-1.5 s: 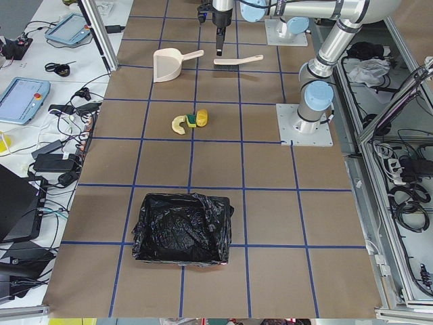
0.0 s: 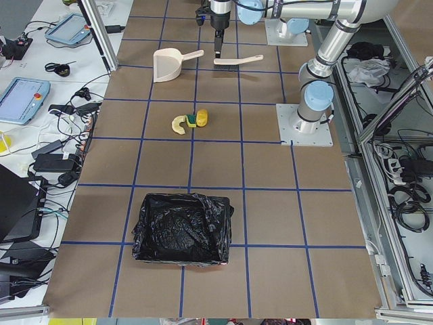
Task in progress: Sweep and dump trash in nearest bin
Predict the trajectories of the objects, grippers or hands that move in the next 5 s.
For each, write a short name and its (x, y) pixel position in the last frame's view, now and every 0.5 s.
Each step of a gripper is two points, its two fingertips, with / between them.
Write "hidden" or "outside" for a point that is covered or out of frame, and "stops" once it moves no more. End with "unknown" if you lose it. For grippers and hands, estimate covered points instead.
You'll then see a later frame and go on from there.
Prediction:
robot's left gripper: (218, 58)/(220, 46) (218, 59)/(220, 48) (215, 59)/(217, 47) (205, 58)/(206, 45) (189, 59)/(190, 47) (178, 58)/(179, 45) (177, 57)/(177, 45) (185, 58)/(184, 48) (193, 61)/(193, 52) stops
robot's right gripper: outside outside outside (232, 8)/outside (245, 33)/(244, 24) (248, 51)/(247, 41) (252, 60)/(250, 50) (253, 63)/(252, 53) (254, 64)/(254, 57) stops

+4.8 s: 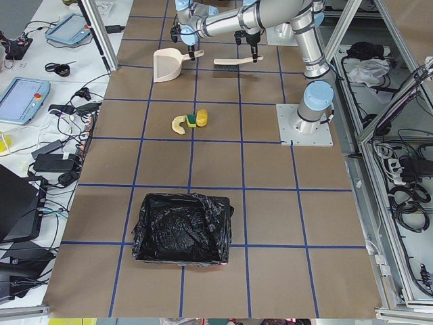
beige dustpan: (171, 63) (168, 63) (166, 62) (163, 62) (164, 75) (166, 88) (167, 101) (176, 119) (184, 136) (187, 146) (185, 149)
beige hand brush: (235, 63) (235, 59) (236, 54) (237, 50) (237, 51) (237, 53) (237, 54) (233, 60) (230, 67) (229, 73) (226, 83)
robot's left gripper: (193, 60)/(193, 54) (195, 58)/(195, 54) (191, 58)/(192, 54) (186, 63)/(188, 59) (184, 72)/(188, 69) (183, 87)/(188, 83) (185, 110)/(191, 107) (187, 134)/(194, 132) (186, 155)/(193, 153) (182, 164)/(190, 164) (179, 171)/(187, 171)
robot's right gripper: (254, 63)/(254, 58) (254, 62)/(254, 59) (253, 58)/(254, 56) (254, 57)/(255, 54) (252, 55)/(255, 53) (248, 56)/(251, 54) (246, 65)/(249, 62) (243, 73)/(247, 71) (243, 79)/(247, 76) (242, 84)/(246, 82) (240, 98)/(244, 96)

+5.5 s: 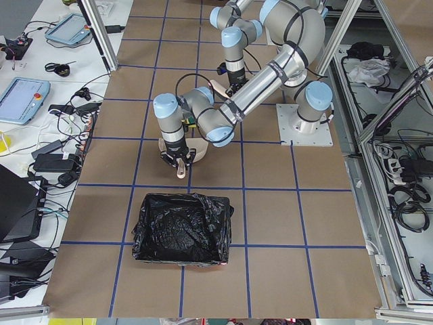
beige hand brush: (224, 92) (217, 102) (215, 106) (210, 112) (204, 119) (199, 125) (203, 117) (203, 114) (197, 117) (192, 120) (193, 117)
oval orange-yellow bread roll: hidden (202, 118) (202, 119) (199, 125) (196, 133) (193, 139) stops
robot's right gripper: (238, 106)/(242, 103) (234, 113)/(238, 110) (234, 115)/(238, 112) (232, 121)/(234, 118) (223, 128)/(223, 125) (223, 118)/(222, 115) (224, 112)/(226, 109) (218, 114)/(222, 112) (208, 117)/(211, 114) (211, 121)/(212, 118) (213, 120)/(212, 117)

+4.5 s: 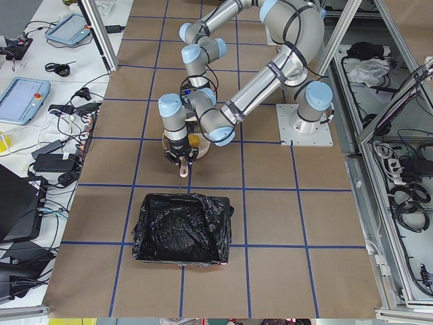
beige dustpan: (186, 147) (186, 147) (186, 148) (185, 148) (183, 149) (181, 150) (179, 153) (177, 161) (175, 189) (172, 217) (169, 241)
beige hand brush: (192, 121) (193, 117) (195, 114) (196, 110) (201, 90) (207, 70) (214, 66) (221, 62) (222, 63) stops
curved pale yellow croissant: (173, 140) (172, 141) (172, 142) (172, 144) (169, 144) (166, 144) (163, 147) (160, 153) (157, 181) (153, 208) (150, 231)
oval orange-yellow bread roll: (193, 140) (194, 142) (196, 144) (197, 146) (197, 147) (196, 147) (196, 152) (196, 159) (195, 186) (194, 212) (193, 232)
robot's left gripper: (182, 168)/(189, 168) (182, 168)/(189, 168) (182, 168)/(189, 167) (182, 168)/(189, 168) (183, 172)/(190, 171) (181, 172)/(189, 172) (182, 178)/(190, 177) (176, 188)/(185, 188) (174, 216)/(184, 215) (173, 255)/(184, 254) (164, 279)/(176, 278)
robot's right gripper: (211, 121)/(212, 118) (214, 120)/(212, 117) (216, 117)/(215, 115) (219, 108)/(219, 105) (221, 89)/(222, 86) (228, 72)/(228, 69) (236, 61)/(235, 58) (241, 61)/(240, 58) (243, 62)/(243, 59) stops

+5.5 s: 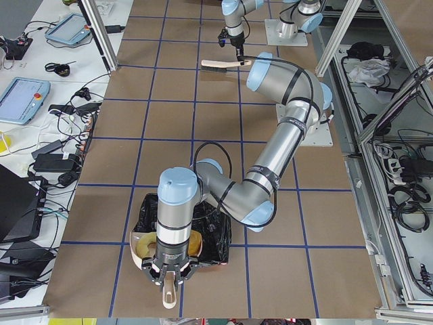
beige dustpan: (166, 259) (168, 253) (167, 249) (166, 246) (149, 213) (138, 178) (127, 143) (133, 124) (139, 105) (145, 87) (150, 75)
curved pale yellow croissant: (147, 245) (152, 238) (156, 232) (161, 226) stops
oval orange-yellow bread roll: (194, 242) (194, 230) (197, 223) (202, 217) stops
robot's left gripper: (163, 291)/(175, 290) (164, 280)/(176, 279) (166, 271)/(178, 270) (162, 265)/(175, 265) (140, 233)/(153, 234) (132, 193)/(144, 194) (142, 163)/(151, 162) (153, 129)/(160, 127) (166, 107)/(171, 103) (174, 92)/(177, 87) (177, 80)/(180, 75)
robot's right gripper: (242, 65)/(242, 62) (241, 66)/(241, 61) (234, 59)/(234, 54) (224, 35)/(225, 29) (219, 10)/(220, 4) outside outside outside stops

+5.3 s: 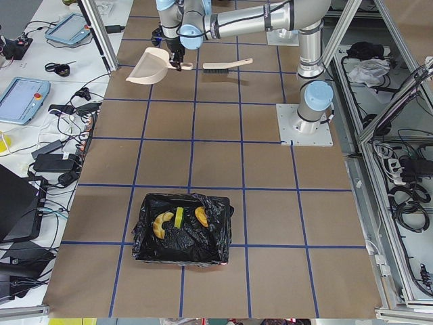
beige dustpan: (153, 66) (156, 64) (159, 62) (164, 62) (168, 62) stops
robot's left gripper: (180, 71)/(182, 67) (180, 65)/(181, 61) (182, 63)/(184, 58) (187, 60)/(188, 56) (190, 62)/(190, 57) (190, 63)/(191, 59) (189, 64)/(190, 54) (188, 58)/(189, 47) (186, 62)/(187, 50) (189, 64)/(189, 53) (197, 62)/(196, 51)

